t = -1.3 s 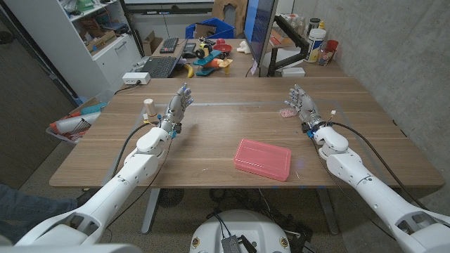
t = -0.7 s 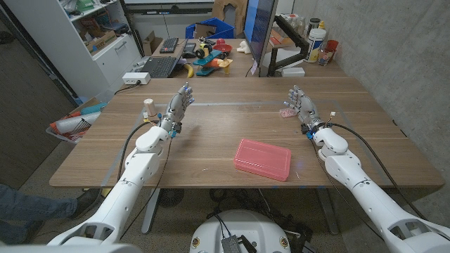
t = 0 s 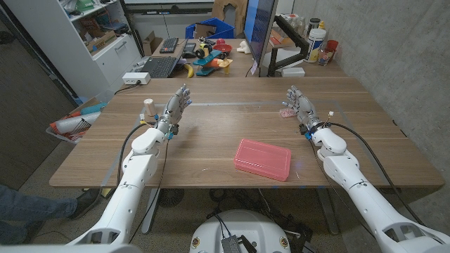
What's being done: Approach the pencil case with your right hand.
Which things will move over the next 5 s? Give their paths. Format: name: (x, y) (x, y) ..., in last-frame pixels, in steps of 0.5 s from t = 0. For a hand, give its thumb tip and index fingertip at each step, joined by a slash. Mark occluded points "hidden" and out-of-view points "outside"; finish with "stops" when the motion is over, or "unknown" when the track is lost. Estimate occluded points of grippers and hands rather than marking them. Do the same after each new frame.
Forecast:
right robot hand: (295, 91)/(292, 86) (296, 91)/(293, 85) (297, 91)/(294, 85) (298, 90)/(296, 84) (299, 90)/(297, 83) (301, 89)/(299, 82) (302, 88)/(300, 82) (303, 88)/(301, 81) (303, 87)/(299, 80) (303, 86)/(297, 79) (302, 86)/(295, 78)

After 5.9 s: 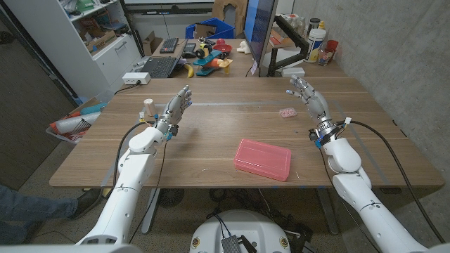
right robot hand: (300, 84)/(292, 76) (299, 83)/(291, 75) (296, 83)/(288, 74) (292, 82)/(283, 73) (287, 83)/(279, 74) (283, 85)/(274, 75) (278, 87)/(269, 76) (274, 90)/(265, 78) (270, 93)/(261, 81) (266, 96)/(257, 83) (262, 100)/(253, 85)

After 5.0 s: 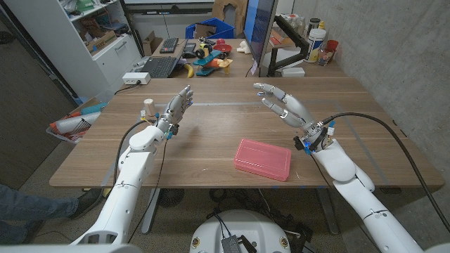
right robot hand: (262, 100)/(253, 85) (257, 105)/(249, 89) (254, 109)/(246, 93) (250, 113)/(242, 97) (246, 117)/(240, 101) (245, 120)/(238, 105) (243, 123)/(237, 108) (242, 126)/(236, 111) (240, 129)/(236, 115) (239, 132)/(234, 117) (238, 136)/(234, 122)

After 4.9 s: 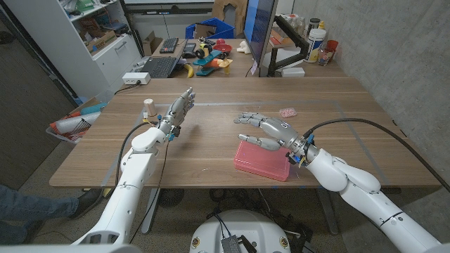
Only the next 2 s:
right robot hand: (238, 136)/(233, 121) (238, 138)/(235, 124) (238, 142)/(234, 127) (237, 145)/(234, 129) (237, 147)/(234, 132)

